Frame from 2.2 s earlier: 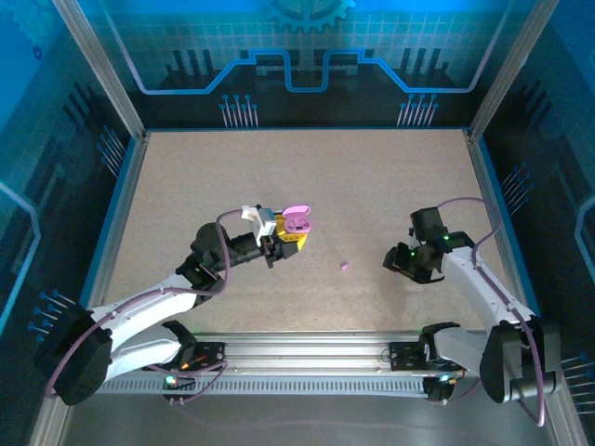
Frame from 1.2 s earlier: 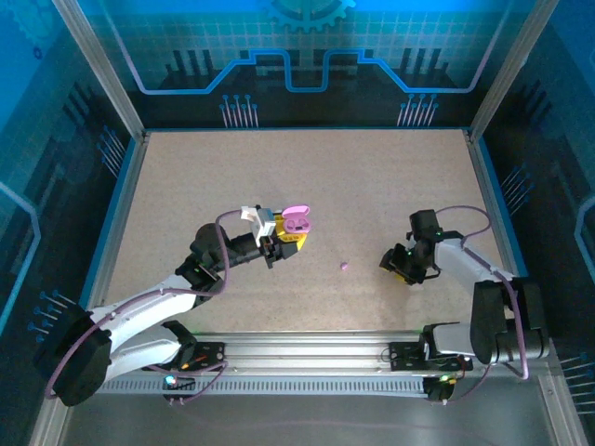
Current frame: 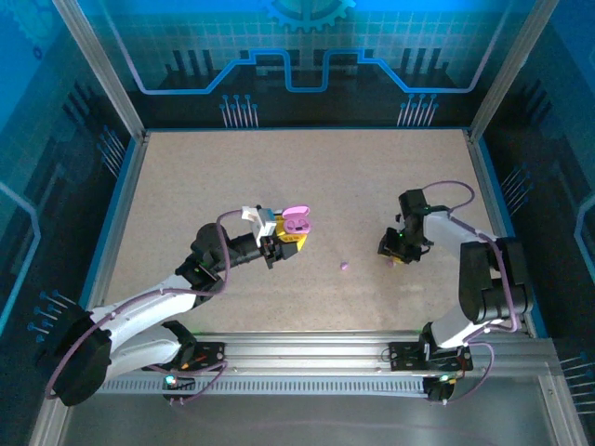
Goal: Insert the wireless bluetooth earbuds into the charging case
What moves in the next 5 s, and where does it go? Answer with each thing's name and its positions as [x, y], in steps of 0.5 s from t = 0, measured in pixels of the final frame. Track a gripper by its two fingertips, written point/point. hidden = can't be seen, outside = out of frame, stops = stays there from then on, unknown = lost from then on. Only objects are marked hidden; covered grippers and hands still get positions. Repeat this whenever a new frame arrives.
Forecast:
pink earbud: [390, 263] [390, 263] [390, 263] [389, 264] [388, 264] [388, 264] [368, 244] [340, 216] [327, 210] [315, 212] [308, 216]
robot's left gripper: [299, 222]/[305, 233] [299, 222]/[304, 233] [299, 222]/[304, 233] [299, 222]/[305, 233] [299, 223]/[305, 234] [299, 223]/[304, 234] [298, 221]/[304, 232] [290, 214]/[297, 223] [295, 217]/[301, 227] [300, 217]/[306, 227] [300, 215]/[306, 226]
robot's right gripper: [383, 254]/[393, 258] [381, 254]/[392, 257] [382, 256]/[392, 259] [382, 261]/[392, 263] [381, 261]/[389, 263] [382, 261]/[388, 262] [368, 247]/[372, 248] [336, 208]/[338, 210] [326, 202]/[326, 204] [311, 205]/[312, 207] [305, 209]/[306, 210]

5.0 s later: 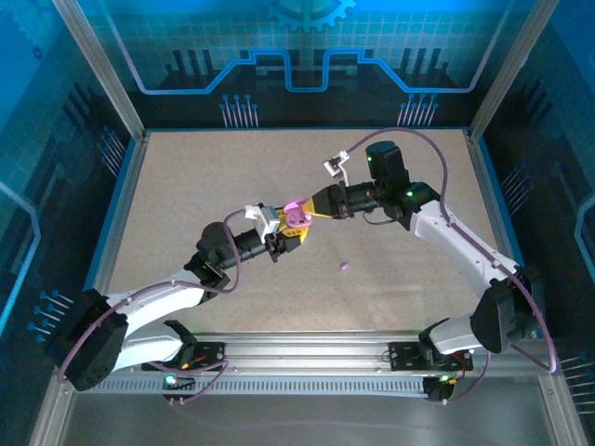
robot's right gripper: [305, 209]/[306, 210] [304, 211]/[306, 212] [304, 212]/[308, 213] [304, 211]/[311, 212] [309, 212]/[316, 212] [309, 211]/[312, 212] [306, 211]/[310, 211] [352, 206]/[359, 208] [344, 257]/[355, 262] [339, 266]/[349, 269] [332, 261]/[341, 263]

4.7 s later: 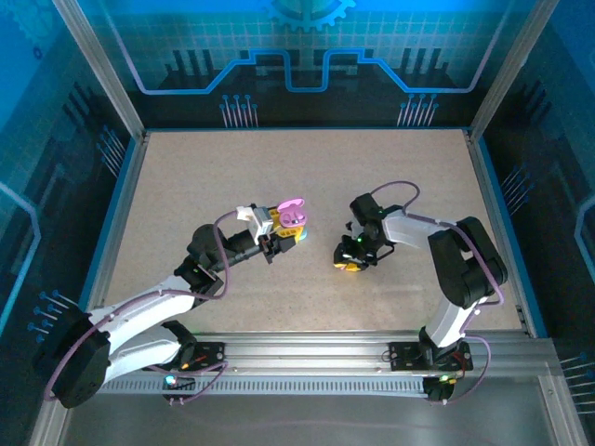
pink earbud: [342, 267] [335, 264] [331, 264] [331, 266] [331, 268] [328, 269] [325, 269] [321, 269] [316, 269] stops
robot's right gripper: [337, 265]/[346, 267] [327, 258]/[336, 261] [323, 248]/[332, 250] [321, 255]/[330, 256] [327, 266]/[335, 267] [326, 259]/[336, 259] [323, 265]/[332, 266] [314, 269]/[323, 269] [308, 263]/[319, 263] stops

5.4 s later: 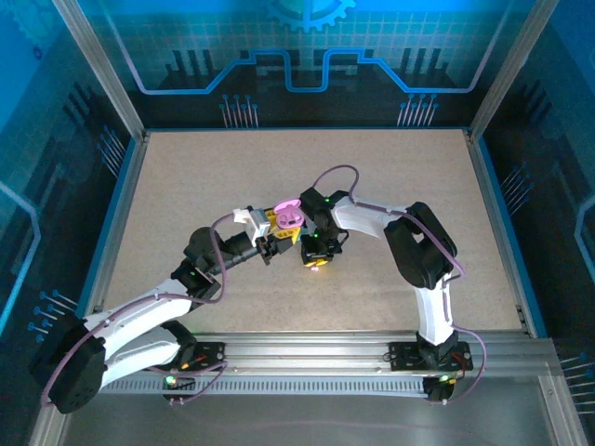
pink charging case: [288, 215] [286, 215] [286, 214] [300, 212] [317, 209] [332, 211] stops
pink earbud: [296, 217] [293, 217] [294, 217] [307, 214] [324, 212] hidden hidden hidden hidden hidden [336, 213]
pink earbud: [314, 268] [316, 268] [324, 259] [330, 236] [335, 210] [330, 213] [328, 214] stops
robot's left gripper: [291, 215]/[298, 226] [289, 214]/[296, 225] [288, 214]/[295, 226] [298, 217]/[305, 227] [319, 211]/[326, 221] [332, 210]/[340, 221] stops
robot's right gripper: [309, 264]/[316, 264] [310, 265]/[317, 264] [317, 261]/[322, 261] [333, 209]/[336, 211] [334, 203]/[335, 205] [329, 205]/[330, 207] [327, 207]/[329, 208] [325, 207]/[328, 208] [324, 209]/[329, 209] [327, 205]/[334, 205] [339, 197]/[348, 196]

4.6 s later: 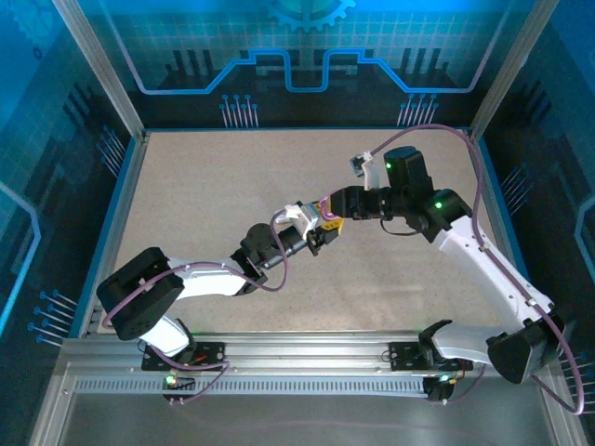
pink charging case: [332, 208] [328, 211] [327, 216] [326, 217] [325, 217] [324, 217] [323, 217] [333, 212] [339, 227] [322, 247] [318, 252]
robot's left gripper: [333, 207]/[341, 217] [329, 212]/[337, 222] [329, 216]/[336, 227] [330, 218]/[336, 229] [329, 217]/[336, 228] [325, 213]/[332, 224] [326, 213]/[332, 224] [320, 209]/[333, 228] [287, 201]/[310, 225] [273, 202]/[301, 224] [269, 201]/[298, 222]
robot's right gripper: [327, 204]/[335, 204] [344, 192]/[354, 192] [334, 183]/[346, 186] [326, 195]/[338, 199] [326, 200]/[337, 203] [327, 215]/[335, 219] [325, 215]/[328, 218] [334, 209]/[336, 212] [344, 222]/[348, 226] [321, 246]/[326, 249] [317, 248]/[324, 252]

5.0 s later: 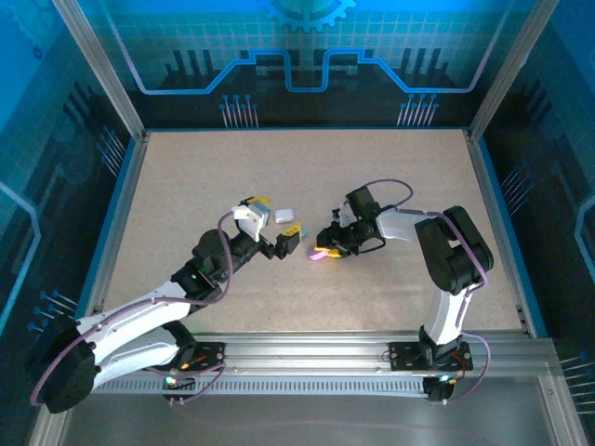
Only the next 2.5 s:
robot's left gripper: [269, 201]/[298, 222] [269, 201]/[298, 223] [242, 197]/[275, 211] [185, 205]/[221, 204] [182, 214]/[216, 212] [189, 216]/[221, 215]
robot's right gripper: [317, 248]/[324, 252] [325, 249]/[340, 254] [371, 200]/[401, 199] [391, 226]/[420, 224] [383, 215]/[412, 210] [382, 211]/[413, 205]

